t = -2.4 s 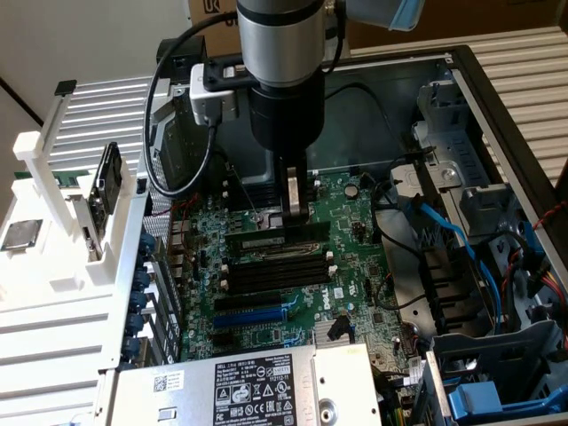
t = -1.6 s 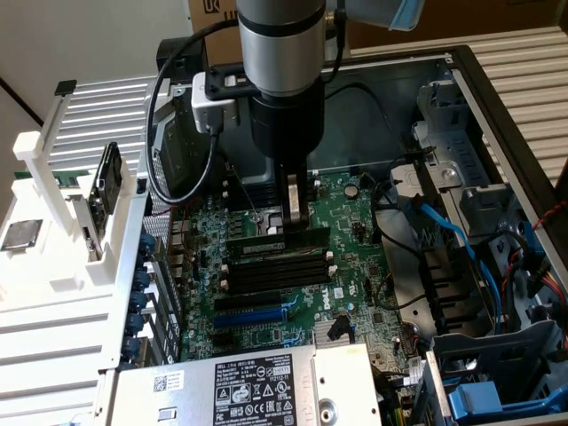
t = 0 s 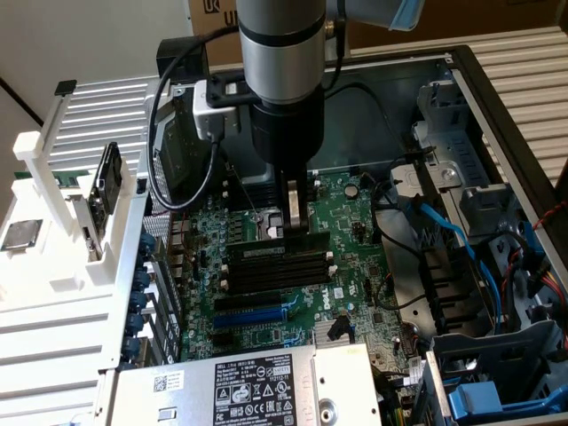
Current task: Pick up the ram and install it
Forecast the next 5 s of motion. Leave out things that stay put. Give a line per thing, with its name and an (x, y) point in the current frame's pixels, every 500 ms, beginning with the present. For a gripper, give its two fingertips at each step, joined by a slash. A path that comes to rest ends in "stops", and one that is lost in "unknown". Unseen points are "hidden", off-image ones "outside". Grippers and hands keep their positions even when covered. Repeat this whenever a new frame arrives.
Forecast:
green RAM stick: (279, 248) (279, 250) (279, 252) (280, 253) (280, 254) (279, 256) (278, 258) stops
black robot gripper: (296, 240)/(296, 235) (296, 242)/(296, 238) (297, 244)/(296, 240) (297, 246)/(296, 242) (297, 247)/(296, 243) (294, 250)/(294, 245) (293, 252)/(292, 247) stops

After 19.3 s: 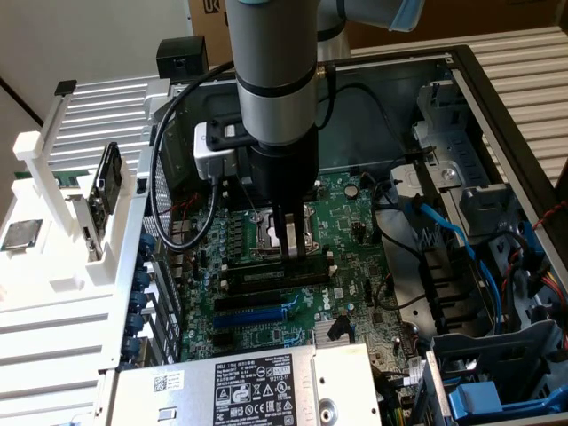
black robot gripper: (294, 266)/(293, 262) (294, 269)/(293, 259) (292, 271)/(291, 257) (288, 271)/(287, 257) (285, 270)/(284, 256) (284, 267)/(283, 254) (282, 265)/(281, 253) (281, 264)/(280, 253) stops

